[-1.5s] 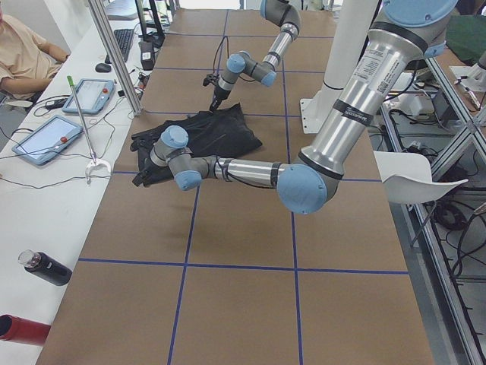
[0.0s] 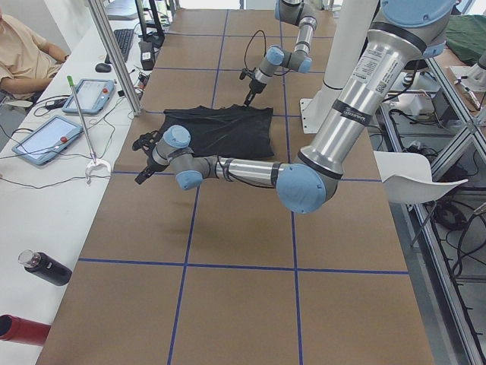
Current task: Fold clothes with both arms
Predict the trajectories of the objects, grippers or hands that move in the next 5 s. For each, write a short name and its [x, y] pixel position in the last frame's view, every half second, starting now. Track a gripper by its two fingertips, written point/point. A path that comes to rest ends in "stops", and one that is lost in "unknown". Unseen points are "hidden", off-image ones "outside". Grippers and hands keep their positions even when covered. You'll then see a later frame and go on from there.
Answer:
black garment: [216, 133] [221, 129] [226, 126] [229, 123] stops
robot's left gripper: [140, 182]/[154, 170] [140, 182]/[154, 169] [140, 181]/[154, 168] [143, 181]/[157, 168] [145, 179]/[159, 166] [146, 176]/[160, 164] stops
robot's right gripper: [244, 107]/[244, 106] [250, 100]/[250, 100] [252, 100]/[252, 100] [253, 99]/[253, 98] [252, 93]/[253, 85] [235, 101]/[236, 90] [218, 111]/[219, 99] [216, 112]/[216, 103] [216, 108]/[216, 108] [213, 101]/[213, 101] [218, 95]/[218, 93]

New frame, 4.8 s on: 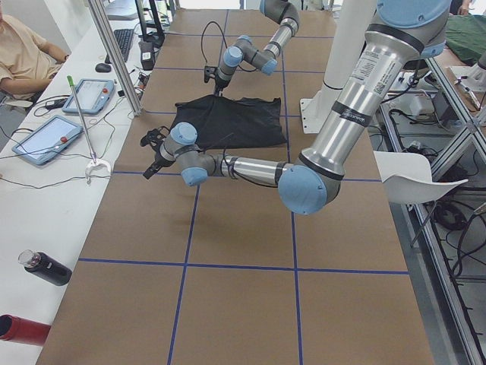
robot's right gripper: [217, 95]/[217, 95] [218, 97]/[218, 87] [228, 97]/[229, 85] [248, 106]/[249, 92] [254, 106]/[255, 96] [256, 104]/[256, 96] [256, 106]/[256, 98] stops

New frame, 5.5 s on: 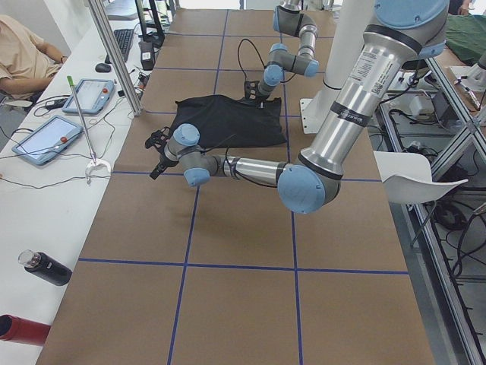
robot's left gripper: [154, 176]/[167, 163] [154, 176]/[167, 163] [155, 176]/[168, 163] [155, 176]/[168, 163] [156, 172]/[168, 159] [177, 158]/[187, 142] [227, 132]/[232, 115] [260, 130]/[261, 113] [278, 136]/[277, 120] [283, 139]/[282, 127] [285, 138]/[284, 128]
robot's right gripper: [256, 106]/[256, 100] [256, 102]/[256, 101] [257, 98]/[257, 97] [259, 92]/[259, 91] [258, 88]/[257, 80] [257, 77]/[255, 65] [255, 74]/[253, 63] stops

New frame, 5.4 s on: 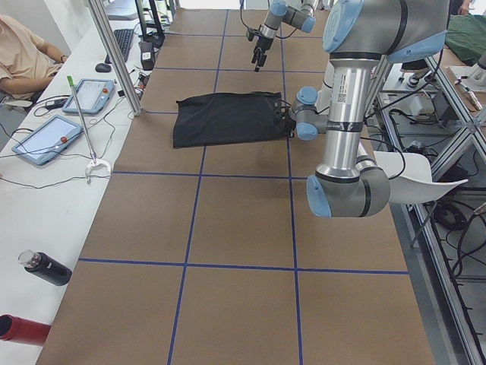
robot's left gripper: [285, 136]/[284, 131] [284, 134]/[284, 133] [285, 135]/[285, 135] [286, 135]/[286, 134] [286, 135]/[286, 134] [286, 135]/[286, 134] [286, 135]/[286, 134] [286, 134]/[286, 134] [287, 130]/[287, 130] [289, 115]/[288, 114] [292, 102]/[292, 101]
robot's right gripper: [256, 72]/[253, 64] [255, 74]/[253, 66] [251, 88]/[251, 80] [251, 97]/[252, 90] [253, 98]/[255, 92] [256, 101]/[257, 96] [256, 102]/[257, 98] [256, 100]/[256, 100] [255, 98]/[255, 97] [260, 91]/[261, 91] [265, 86]/[265, 86]

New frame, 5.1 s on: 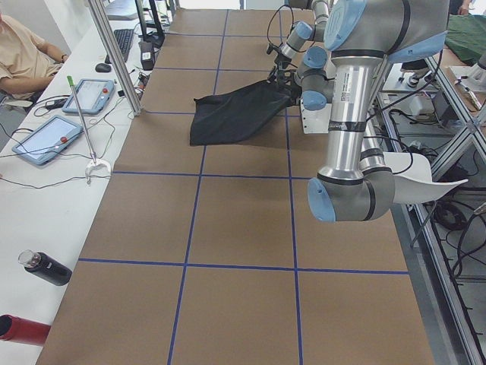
black garment: [237, 113] [230, 115] [224, 117] [217, 119] [214, 118] [210, 118] stops
robot's left gripper: [290, 101]/[290, 100] [259, 97]/[259, 96] [225, 99]/[225, 99] [198, 112]/[198, 111] [184, 128]/[184, 128] [181, 133]/[182, 131] [179, 134]/[186, 121] [182, 143]/[193, 129] stops
robot's right gripper: [265, 86]/[265, 85] [253, 83]/[253, 83] [242, 82]/[242, 82] [230, 87]/[230, 86] [221, 90]/[221, 90] [216, 91]/[217, 89] [211, 90]/[215, 82] [212, 105]/[216, 94] [219, 114]/[222, 101] [226, 115]/[229, 103] [232, 115]/[235, 105]

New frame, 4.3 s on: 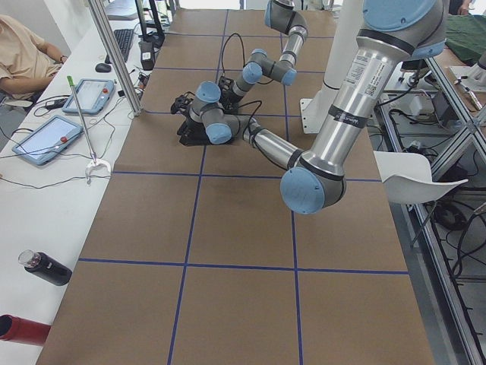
robot's left gripper: [184, 143]/[194, 130] [184, 144]/[195, 130] [184, 144]/[194, 130] [184, 144]/[195, 131] [184, 145]/[195, 131] [184, 144]/[195, 131] [184, 144]/[195, 130] [184, 144]/[195, 130] [184, 141]/[195, 127] [180, 145]/[193, 133] [168, 181]/[186, 168]
robot's right gripper: [223, 115]/[226, 102] [230, 115]/[233, 103] [233, 115]/[235, 107] [231, 112]/[232, 108] [228, 109]/[228, 106] [222, 103]/[222, 103] [199, 89]/[199, 89] [187, 89]/[187, 89] [184, 88]/[186, 82] [198, 67]/[201, 57] [222, 39]/[221, 30]

